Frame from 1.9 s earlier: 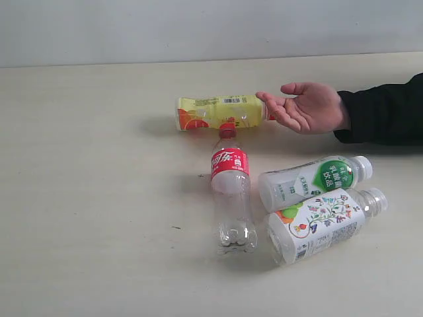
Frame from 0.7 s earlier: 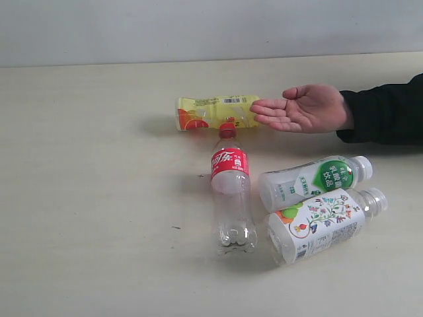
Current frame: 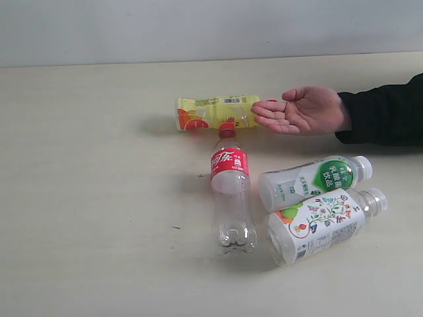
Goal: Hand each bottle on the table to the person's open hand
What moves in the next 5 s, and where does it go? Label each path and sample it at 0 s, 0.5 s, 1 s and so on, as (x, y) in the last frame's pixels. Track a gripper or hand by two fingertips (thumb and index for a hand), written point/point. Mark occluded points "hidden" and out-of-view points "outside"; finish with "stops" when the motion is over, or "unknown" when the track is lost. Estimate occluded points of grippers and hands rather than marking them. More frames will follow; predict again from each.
robot's left gripper: outside outside outside (160, 166)/(160, 167) (198, 164)/(235, 172) (197, 167)/(246, 177) (196, 170)/(245, 180) (197, 178)/(247, 186) (202, 178)/(252, 185) (199, 191)/(247, 199) (200, 191)/(247, 199)

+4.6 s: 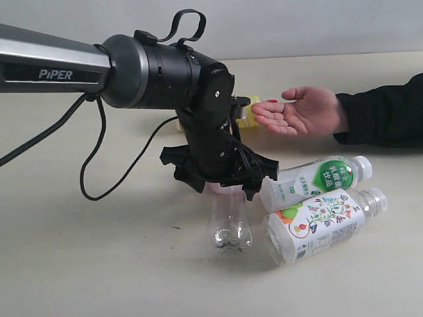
clear cola bottle with red label: (228, 192) (226, 191) (224, 190) (237, 149) (293, 93) (316, 87) (308, 103) (305, 101) (298, 100) (300, 104) (301, 105)
robot's left gripper: (200, 191)/(247, 200) (202, 192)/(245, 199) (204, 193)/(240, 200) (215, 152)/(255, 155) (281, 90)/(323, 77) (298, 99)/(330, 77) (290, 118)/(319, 98) (285, 115)/(313, 94) (275, 116)/(302, 98) (269, 119)/(307, 93) (274, 97)/(321, 73)

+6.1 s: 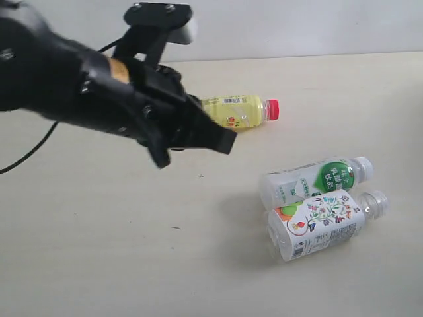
clear bottle with floral label: (323, 224) (323, 224) (323, 224) (323, 224) (323, 224) (323, 224) (323, 224) (323, 224) (323, 225) (326, 230) (329, 234)
robot's left gripper: (219, 133)/(219, 134) (144, 148)/(144, 149) (144, 148)/(144, 149) (144, 148)/(144, 149) (144, 149)/(144, 150) (143, 158)/(143, 158) stops
robot's right gripper: outside outside outside outside outside (369, 112)/(369, 112) (355, 218)/(336, 170) (342, 236)/(320, 187) (341, 235)/(317, 185) (340, 248)/(317, 200) (338, 254)/(321, 214)

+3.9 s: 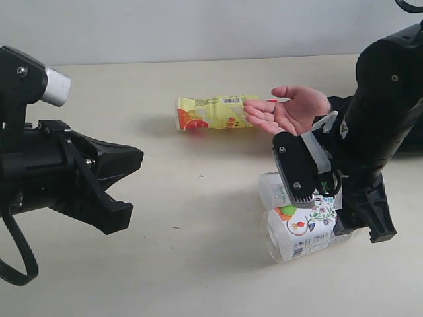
clear bottle with floral label: (323, 224) (326, 229) (329, 234) (331, 217) (333, 176) (312, 83) (298, 68) (291, 96) (289, 92) (292, 87) (322, 76)
white bottle with green label: (313, 182) (313, 183) (313, 185) (315, 189) (318, 197) (318, 194) (317, 190) (318, 192) stops
person's hand: (272, 92)/(244, 103) (271, 92)/(244, 104) (271, 93)/(243, 104) (271, 93)/(243, 104) (272, 93)/(244, 104) (269, 89)/(243, 106) (271, 84)/(243, 103) (276, 84)/(247, 97) (279, 82)/(250, 94) (285, 77)/(255, 89) (315, 63)/(283, 72)
robot's right gripper: (341, 235)/(317, 185) (340, 247)/(317, 199) (339, 254)/(320, 214) (354, 274)/(334, 233) (356, 239)/(342, 193) (281, 86)/(313, 55) (274, 82)/(312, 64) (272, 108)/(307, 91) (268, 104)/(310, 82) (268, 93)/(312, 71) (287, 52)/(335, 22)

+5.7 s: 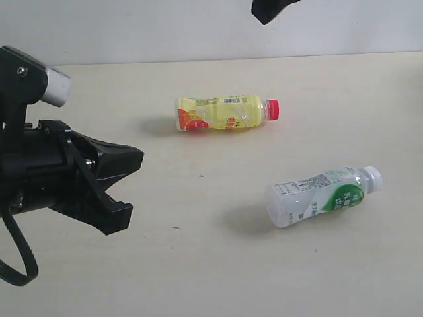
white bottle with green label: (321, 195) (320, 195) (321, 195) (326, 195) (332, 195) (327, 171) (302, 97) (296, 104) (294, 104) (291, 102) (287, 102)
person's hand: outside outside (266, 81)/(237, 98) (266, 82)/(238, 100) (267, 83)/(238, 102) (267, 84)/(239, 104) (268, 86)/(240, 107) (284, 87)/(244, 106) (290, 84)/(244, 102) stops
robot's right gripper: (258, 17)/outside (320, 107)/(320, 106) (348, 213)/(320, 165) (322, 236)/(298, 192) (320, 240)/(302, 209) (274, 171)/(284, 141) (259, 73)/(292, 54) (266, 108)/(295, 90) (269, 101)/(298, 83) (263, 97)/(296, 75) (261, 99)/(302, 72)

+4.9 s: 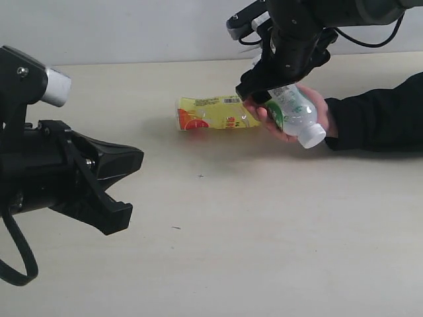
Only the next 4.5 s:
person's hand: (293, 83)/(243, 102) (290, 79)/(243, 97) outside outside outside outside outside (290, 157)/(253, 175) (282, 156)/(245, 169) (275, 155)/(239, 165)
robot's right gripper: (260, 99)/(301, 73) (269, 71)/(313, 41) (253, 57)/(296, 22) (241, 69)/(265, 22) (236, 82)/(239, 30) (227, 107)/(223, 59) (225, 128)/(221, 84) (221, 134)/(218, 92) (218, 133)/(216, 91) (216, 134)/(214, 94)

